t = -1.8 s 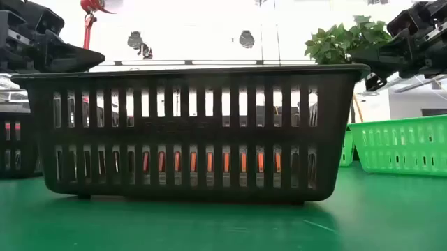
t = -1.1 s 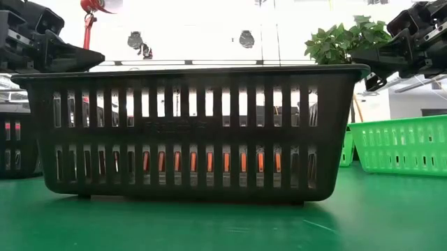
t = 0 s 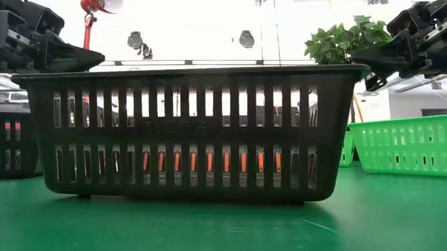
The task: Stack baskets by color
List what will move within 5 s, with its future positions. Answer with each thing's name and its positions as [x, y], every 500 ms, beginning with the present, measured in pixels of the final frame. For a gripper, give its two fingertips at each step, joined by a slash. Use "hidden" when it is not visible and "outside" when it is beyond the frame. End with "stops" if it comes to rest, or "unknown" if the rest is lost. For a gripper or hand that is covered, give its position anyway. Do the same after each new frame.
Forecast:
robot's left gripper: [102, 56]/[100, 55] [102, 56]/[100, 55] [102, 56]/[100, 55] [102, 56]/[100, 54] [103, 52]/[100, 50] [103, 43]/[100, 41] outside outside outside outside outside
robot's right gripper: [354, 62]/[354, 62] [354, 63]/[354, 63] [349, 40]/[349, 40] outside outside outside outside outside outside outside [243, 8]/[247, 21]

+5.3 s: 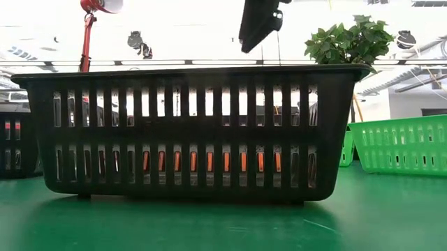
orange plastic basket: [236, 155] [236, 155] [236, 155] [234, 125] [247, 94] [271, 73] [287, 72] [276, 67] [271, 60] [270, 60] [267, 61]
robot's left gripper: outside outside outside outside outside outside [235, 12]/[239, 5] [261, 41]/[268, 38] [261, 53]/[265, 53] [262, 53]/[263, 53] [261, 55]/[262, 55]
robot's right gripper: [241, 41]/[244, 53] [245, 100]/[247, 107] [253, 133]/[255, 137] [248, 126]/[248, 126] [248, 54]/[248, 54] [289, 61]/[289, 61] [297, 70]/[297, 70] [291, 68]/[291, 68] [281, 58]/[281, 58] [280, 56]/[280, 56] [272, 50]/[272, 50]

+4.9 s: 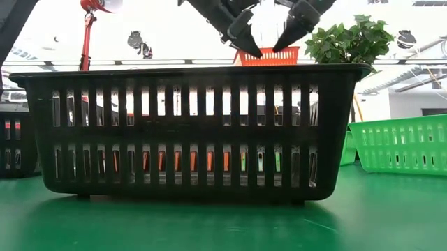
orange plastic basket: [267, 61] [267, 61] [268, 62] [273, 67] [284, 86] [291, 107] [296, 114] [298, 119] [298, 123] hidden hidden
robot's left gripper: [261, 55]/[261, 55] [261, 55]/[262, 55] [261, 56]/[261, 56] [261, 53]/[264, 52] [232, 47]/[238, 43] [215, 62]/[219, 59] [219, 58]/[222, 56] stops
robot's right gripper: [274, 51]/[273, 51] [275, 59]/[275, 59] [270, 57]/[270, 58] [271, 60]/[271, 60] [286, 78]/[286, 78] [297, 102]/[296, 102] [298, 109]/[298, 109] [296, 117]/[296, 117] [298, 119]/[298, 119] [298, 126]/[298, 126] [301, 129]/[300, 128]

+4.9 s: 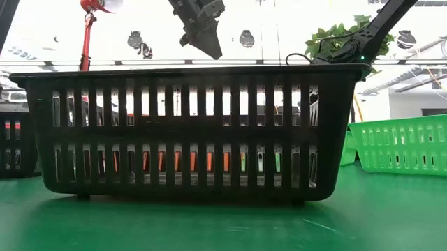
green plastic basket: [323, 148] [323, 148] [323, 148] [323, 148] [323, 148] [323, 148] [323, 147] [311, 131] [279, 92] [261, 83] [254, 78]
robot's left gripper: [219, 58]/[222, 56] [219, 58]/[222, 56] [219, 58]/[222, 56] [226, 50]/[229, 47] [230, 41]/[233, 38] [231, 42]/[233, 38] [238, 37]/[241, 33] [240, 35]/[243, 31] [242, 31]/[247, 21] [249, 30]/[254, 19] [242, 50]/[246, 38]
robot's right gripper: [300, 128]/[299, 127] [299, 120]/[299, 119] [291, 84]/[293, 87] [307, 72]/[308, 78] [321, 77]/[319, 83] [337, 115]/[332, 121] [341, 137]/[337, 139] [326, 134]/[326, 134] [300, 83]/[300, 83] [286, 73]/[285, 73] [277, 70]/[277, 70]

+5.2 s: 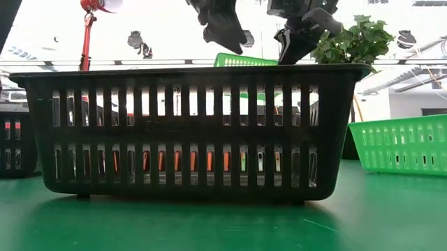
green plastic basket: [254, 77] [254, 77] [253, 76] [254, 76] [246, 86] [235, 89] [235, 105] [237, 115] [239, 123] hidden hidden
robot's left gripper: [242, 55]/[245, 45] [237, 72]/[240, 66] [240, 68]/[241, 67] [240, 70]/[240, 70] [229, 82]/[229, 82] [220, 89]/[220, 89] [225, 106]/[225, 106] [230, 121]/[230, 121] [225, 126]/[225, 126] [223, 136]/[223, 136] [227, 131]/[227, 133]
robot's right gripper: [277, 70]/[277, 70] [276, 68]/[276, 68] [276, 67]/[276, 67] [270, 53]/[269, 53] [282, 39]/[281, 40] [291, 46]/[292, 46] [286, 45]/[289, 46] [282, 44]/[285, 46] stops

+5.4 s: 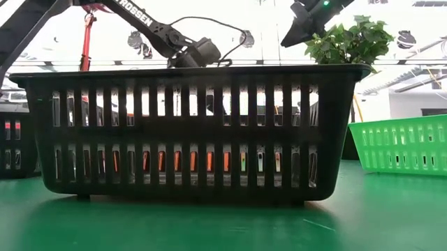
robot's left gripper: [228, 118]/[231, 120] [224, 127]/[224, 127] [228, 140]/[228, 140] [232, 137]/[233, 137] [235, 134]/[235, 134] [217, 105]/[218, 104] [160, 78]/[162, 76] [67, 96]/[77, 94] [61, 100]/[82, 94] [60, 122]/[75, 118] [61, 139]/[73, 136]
robot's right gripper: [283, 44]/[286, 45] [283, 45]/[286, 47] [283, 45]/[286, 47] [283, 45]/[286, 47] [283, 46]/[286, 47] [283, 45]/[286, 47] [285, 54]/[288, 57] [279, 48]/[283, 52] [278, 45]/[281, 49] [280, 48]/[281, 50] [289, 43]/[290, 45]

